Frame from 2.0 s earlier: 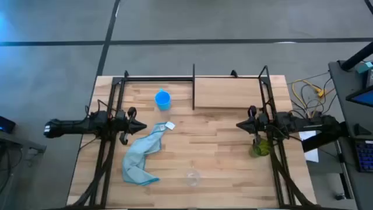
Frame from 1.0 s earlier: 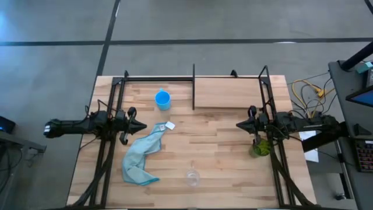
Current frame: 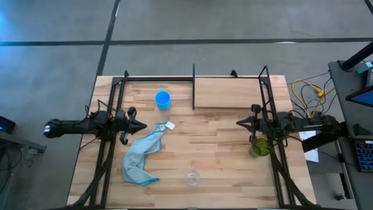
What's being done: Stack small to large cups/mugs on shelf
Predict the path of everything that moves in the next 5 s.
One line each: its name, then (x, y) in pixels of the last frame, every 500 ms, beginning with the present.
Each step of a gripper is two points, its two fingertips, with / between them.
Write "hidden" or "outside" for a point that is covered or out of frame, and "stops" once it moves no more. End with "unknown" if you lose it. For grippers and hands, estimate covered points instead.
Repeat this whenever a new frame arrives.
robot's left gripper: (147, 127)/(147, 127) (147, 121)/(147, 121) (146, 114)/(146, 114) (155, 98)/(155, 98) (169, 111)/(169, 111) (177, 136)/(177, 136) (192, 148)/(192, 148) (196, 146)/(196, 147) (196, 141)/(196, 145) (189, 156)/(189, 160) (191, 169)/(192, 173)
robot's right gripper: (236, 123)/(236, 123) (242, 118)/(242, 118) (244, 111)/(244, 111) (262, 80)/(262, 80) (250, 108)/(250, 108) (247, 112)/(247, 112) (247, 112)/(247, 112) (247, 108)/(247, 108) (247, 107)/(247, 107) (247, 108)/(247, 108) (246, 111)/(246, 111)

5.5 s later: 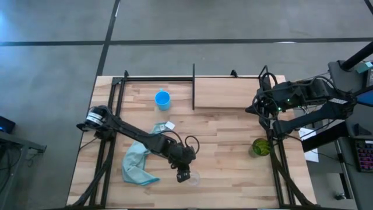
clear plastic cup: (192, 177) (189, 173) (190, 151) (198, 102) (203, 79) (207, 85) (208, 90) (208, 93) stops
robot's left gripper: (190, 169)/(191, 173) (190, 169)/(190, 173) (187, 151)/(187, 151) (198, 90)/(198, 90) (201, 73)/(201, 73) (206, 80)/(206, 80) (208, 85)/(208, 85) stops
robot's right gripper: (246, 111)/(246, 111) (246, 111)/(246, 111) (246, 111)/(246, 111) (246, 111)/(246, 111) (244, 108)/(244, 108) (239, 110)/(239, 110) (238, 108)/(238, 108) (238, 108)/(238, 108) (238, 108)/(238, 108) (239, 101)/(239, 101) (227, 99)/(227, 99)

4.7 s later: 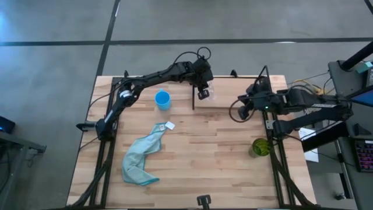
robot's left gripper: (208, 86)/(208, 86) (206, 89)/(206, 89) (207, 86)/(207, 86) (207, 85)/(207, 85) (207, 85)/(207, 86) (207, 85)/(207, 87) (207, 81)/(208, 82) (194, 74)/(194, 75) (177, 79)/(178, 81) (165, 88)/(166, 90) (164, 100)/(165, 101)
robot's right gripper: (238, 98)/(238, 98) (226, 98)/(226, 98) (226, 97)/(226, 97) (217, 96)/(217, 96) (211, 96)/(211, 96) (212, 95)/(212, 95) (217, 89)/(217, 89) (224, 89)/(224, 89) (225, 89)/(225, 88) (208, 83)/(209, 80) (196, 88)/(197, 85)

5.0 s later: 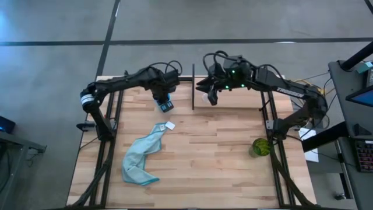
blue mug: (163, 100) (163, 101) (163, 101) (165, 105) (175, 127) (181, 145) stops
robot's left gripper: (164, 100)/(165, 101) (167, 100)/(167, 101) (166, 101)/(167, 102) (168, 108)/(168, 108) (178, 132)/(178, 132) (181, 150)/(181, 150) (183, 153)/(183, 154) (188, 151)/(189, 155) (179, 131)/(180, 135) (162, 111)/(165, 114) (160, 108)/(162, 112)
robot's right gripper: (196, 88)/(197, 85) (197, 90)/(198, 87) (197, 90)/(198, 87) (197, 90)/(198, 88) (205, 98)/(206, 96) (210, 106)/(211, 103) (210, 109)/(211, 106) (214, 116)/(214, 114) (204, 138)/(203, 135) (188, 148)/(186, 143) (186, 152)/(184, 148)

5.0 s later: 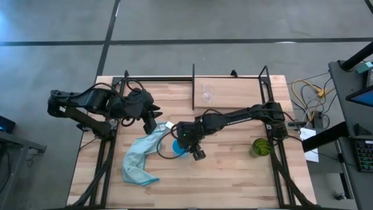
blue mug: (180, 148) (180, 148) (180, 148) (181, 148) (184, 145) (193, 134) (218, 101) (222, 97) (227, 94) stops
robot's right gripper: (186, 152)/(184, 148) (187, 154)/(185, 150) (184, 154)/(182, 151) (185, 154)/(183, 151) (186, 154)/(186, 153) (193, 139)/(193, 139) (216, 106)/(216, 106) (223, 91)/(223, 91) (219, 94)/(219, 94) stops

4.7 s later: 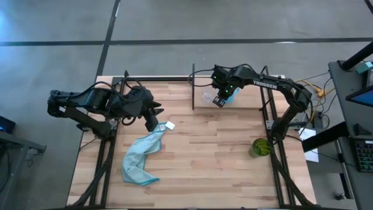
robot's right gripper: (220, 98)/(221, 97) (218, 97)/(218, 96) (220, 97)/(221, 96) (228, 99)/(229, 98) (250, 116)/(250, 115) (255, 130)/(255, 130) (254, 132)/(254, 131) (252, 134)/(252, 133) (254, 138)/(254, 136) (257, 141)/(258, 137) (263, 140)/(264, 136)

